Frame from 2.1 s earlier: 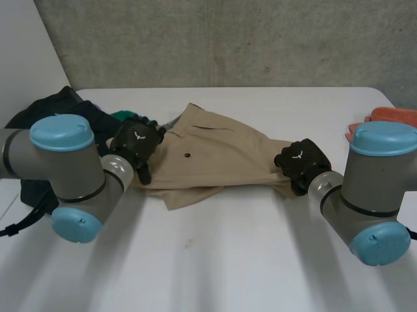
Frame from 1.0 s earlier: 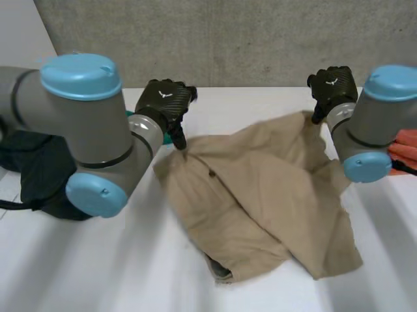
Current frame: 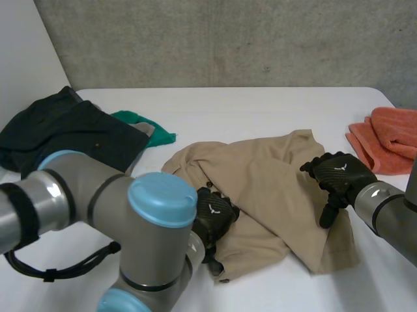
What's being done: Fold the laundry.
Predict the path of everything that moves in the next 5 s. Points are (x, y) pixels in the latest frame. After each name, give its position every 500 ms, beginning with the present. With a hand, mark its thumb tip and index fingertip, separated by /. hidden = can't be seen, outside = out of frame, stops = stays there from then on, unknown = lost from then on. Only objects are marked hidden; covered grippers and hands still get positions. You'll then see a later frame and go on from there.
tan shorts: (262, 201) (189, 118) (195, 136) (220, 180) (227, 168) (232, 180) (235, 197) (235, 189) (230, 176) (222, 176) (221, 184)
left robot hand: (219, 270)/(236, 216) outside outside (167, 139)/(196, 91) (162, 135)/(184, 101) (191, 180)/(209, 138) (183, 201)/(209, 154) (161, 173)/(186, 137) (163, 152)/(174, 129) (144, 163)/(153, 141) (112, 203)/(129, 172)
right robot hand: (324, 225)/(302, 169) (334, 209)/(314, 153) (322, 213)/(310, 157) (306, 221)/(301, 166) (309, 170)/(313, 142) (311, 141)/(309, 109) (293, 170)/(283, 120) (281, 179)/(268, 139) (283, 142)/(274, 124) (287, 162)/(274, 137) (297, 239)/(273, 190)

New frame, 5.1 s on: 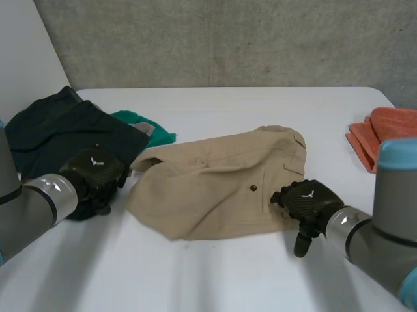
tan shorts: (220, 186) (222, 183) (224, 176) (214, 147) (207, 105) (194, 78) (197, 122) (207, 172) (208, 182) stops
left robot hand: (106, 211)/(124, 179) (127, 221)/(151, 185) (149, 213)/(168, 185) (121, 137)/(130, 119) (92, 42)/(98, 31) outside (119, 51)/(123, 36) (122, 84)/(132, 43) (136, 143)/(150, 89) (154, 206)/(171, 157) (173, 268)/(191, 225)
right robot hand: (299, 254)/(272, 200) (294, 219)/(280, 191) (296, 190)/(290, 175) (331, 145)/(322, 129) (350, 85)/(339, 65) outside (302, 84)/(297, 65) (308, 126)/(294, 88) (312, 163)/(294, 121) (310, 177)/(296, 149) (308, 190)/(299, 177)

